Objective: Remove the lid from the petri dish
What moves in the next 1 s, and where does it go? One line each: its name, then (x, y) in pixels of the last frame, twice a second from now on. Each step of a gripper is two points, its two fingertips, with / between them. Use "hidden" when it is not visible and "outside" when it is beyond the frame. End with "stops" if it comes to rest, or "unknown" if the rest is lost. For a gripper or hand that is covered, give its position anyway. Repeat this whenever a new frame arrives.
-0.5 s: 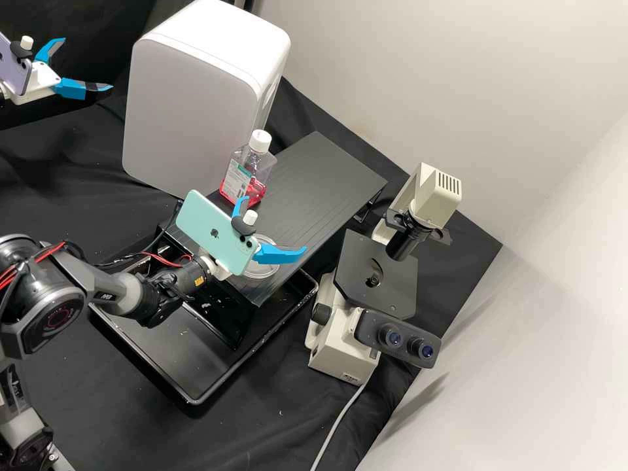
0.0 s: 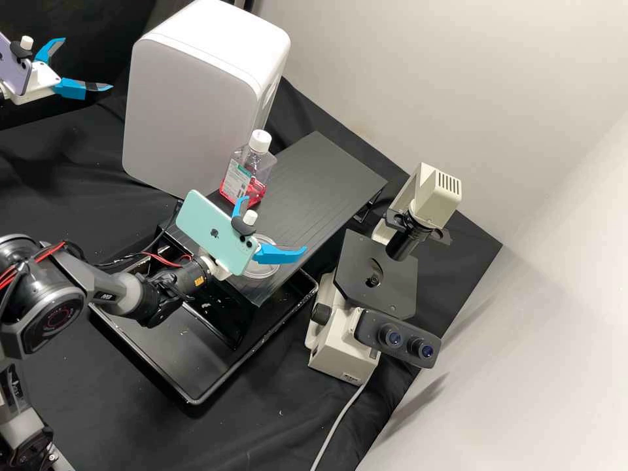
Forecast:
robot's left gripper: (105, 89)/(58, 45) (119, 127)/(83, 85) (117, 181)/(96, 134)

